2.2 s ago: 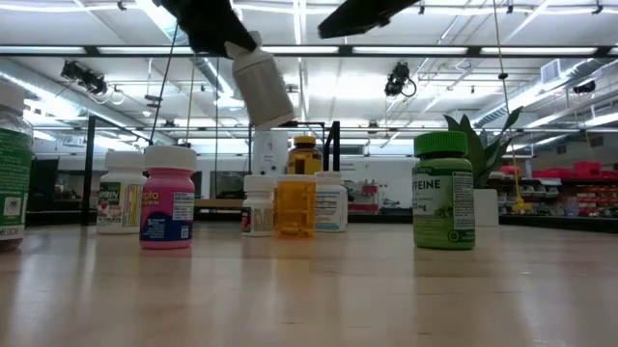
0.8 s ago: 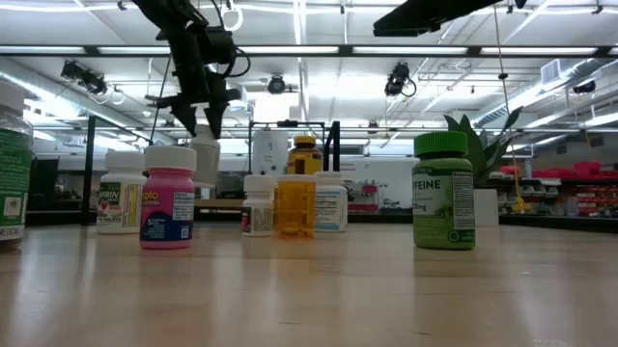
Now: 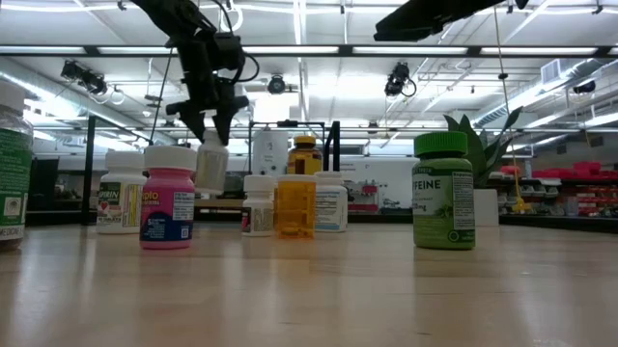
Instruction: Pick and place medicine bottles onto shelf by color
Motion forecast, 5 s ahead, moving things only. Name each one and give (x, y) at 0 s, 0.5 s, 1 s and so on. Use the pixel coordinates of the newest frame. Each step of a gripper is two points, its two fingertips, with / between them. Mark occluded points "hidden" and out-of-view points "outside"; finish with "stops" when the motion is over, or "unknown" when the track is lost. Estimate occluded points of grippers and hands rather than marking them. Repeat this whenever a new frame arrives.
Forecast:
white pill bottle: (211, 162) (224, 167) (226, 168) (225, 168) (225, 168) (224, 168) (217, 168) (202, 168) (194, 168) (189, 168) (181, 168)
robot's left gripper: (207, 146)/(226, 146) (221, 154)/(239, 152) (217, 156)/(238, 154) (229, 135)/(250, 133) (253, 125)/(264, 132) (250, 151)/(256, 160) (240, 155)/(242, 165) (221, 157)/(222, 166) (212, 155)/(213, 164) (212, 168)/(212, 176) (203, 171)/(202, 180)
robot's right gripper: (375, 29)/(373, 39) (375, 24)/(372, 36) (375, 24)/(372, 35) (375, 25)/(372, 36) (375, 23)/(372, 34) (375, 16)/(370, 29) (376, 18)/(371, 31) (379, 26)/(373, 38) stops

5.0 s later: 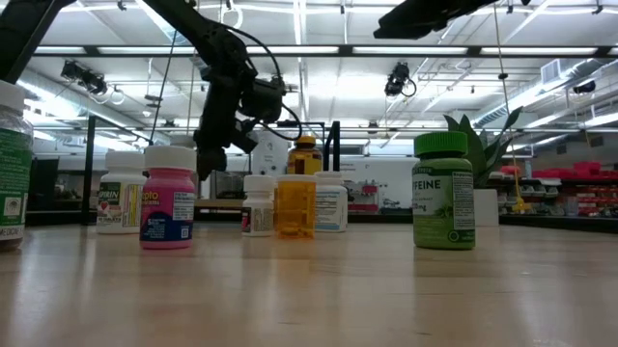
robot's left gripper: (203, 171)/(202, 180) (193, 172)/(193, 181) (204, 165)/(201, 174) (229, 118)/(230, 123) (196, 96)/(196, 94) (63, 35)/(63, 21) outside outside outside outside outside
robot's right gripper: (378, 24)/(373, 36) (378, 25)/(373, 37) (379, 26)/(373, 38) (378, 27)/(373, 37) (376, 20)/(371, 32) (374, 7)/(368, 20) outside/(365, 6) outside/(363, 9) outside/(359, 11) outside/(358, 1) outside

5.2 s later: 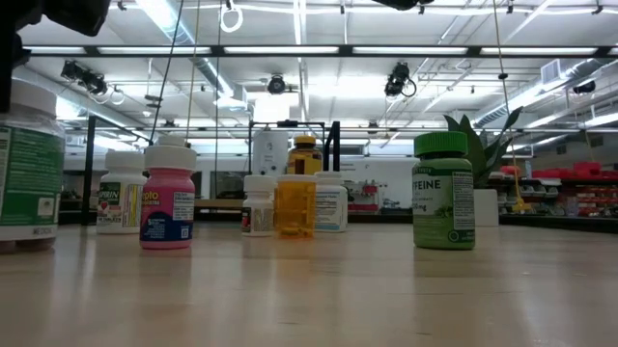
clear jar with green label: (21, 167) (32, 159) (61, 137) (102, 121) (136, 110) (184, 86) (195, 113) (234, 129) (272, 144) (294, 157) (302, 164)
robot's left gripper: outside (8, 130)/(11, 116) (54, 106)/(62, 90) (91, 95)/(95, 76) (129, 103)/(134, 86) (178, 65)/(185, 45) (177, 106)/(187, 101) (199, 131)/(209, 126) (269, 133)/(277, 125) (288, 146)/(296, 140) (290, 149)/(297, 144)
robot's right gripper: outside outside outside outside/(363, 11) (369, 4)/(364, 13) (370, 6)/(364, 15) (367, 13)/(362, 22) (369, 23)/(362, 31) (370, 31)/(364, 39) (377, 33)/(370, 42) (377, 33)/(370, 43)

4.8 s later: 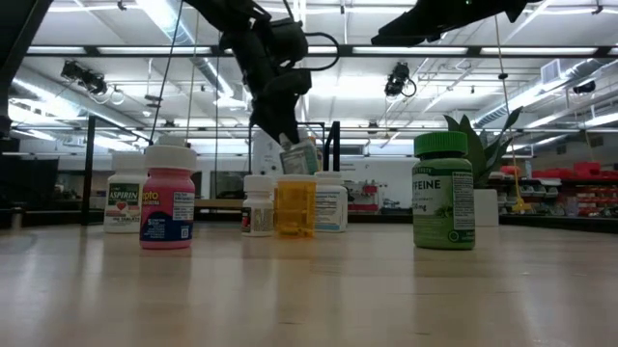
robot's left gripper: (288, 150)/(296, 144) (289, 149)/(297, 144) (289, 149)/(297, 144) (270, 128)/(276, 123) (221, 112)/(219, 98) (154, 120)/(149, 111) (108, 132)/(105, 123) (118, 133)/(116, 120) (119, 154)/(118, 149) (136, 166)/(136, 160) (136, 188)/(137, 182)
robot's right gripper: (377, 33)/(370, 43) (377, 33)/(370, 43) (377, 33)/(370, 43) (377, 33)/(370, 43) (377, 29)/(369, 39) (371, 23)/(364, 34) (364, 39)/(358, 48) stops

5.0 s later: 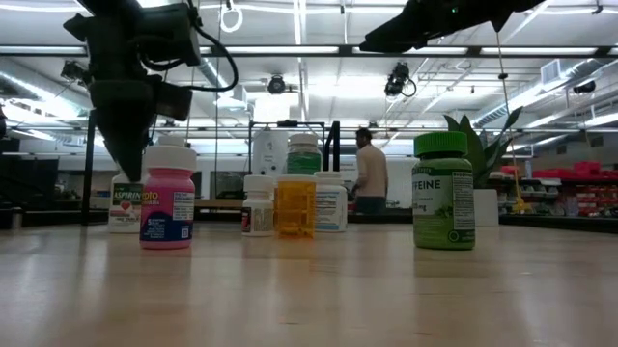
white aspirin bottle: (131, 193) (133, 193) (182, 161) (213, 159) (241, 165) (263, 171) (263, 170) (264, 177) stops
robot's left gripper: (136, 188)/(137, 182) (139, 183)/(139, 178) (183, 149)/(188, 145) (241, 143)/(246, 138) (257, 163)/(261, 160) (262, 160)/(266, 160) (260, 156)/(266, 156) (262, 169)/(268, 168) (261, 169)/(267, 168) (261, 169)/(268, 168) (261, 156)/(268, 154)

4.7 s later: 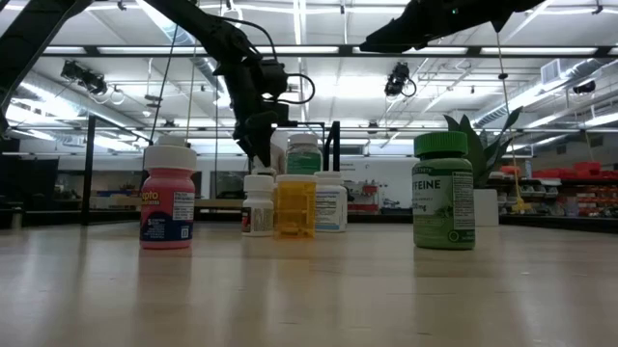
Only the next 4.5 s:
green caffeine bottle: (443, 191) (443, 191) (443, 191) (443, 191) (443, 191) (443, 191) (443, 191) (432, 180) (374, 128) (317, 76)
robot's left gripper: (260, 169)/(268, 167) (261, 138)/(269, 136) (263, 102)/(266, 96) (248, 99)/(249, 94) (231, 86)/(232, 77) (214, 80)/(214, 72) (195, 64)/(191, 54) (187, 69)/(182, 60) (171, 60)/(156, 49) (158, 59)/(138, 41)
robot's right gripper: (365, 41)/(359, 49) (368, 43)/(360, 52) (371, 51)/(345, 65) (387, 89)/(356, 109) (406, 101)/(381, 126) (413, 126)/(414, 147) (434, 161)/(442, 175) (438, 185)/(442, 192) (412, 164)/(410, 173) (326, 59)/(321, 75)

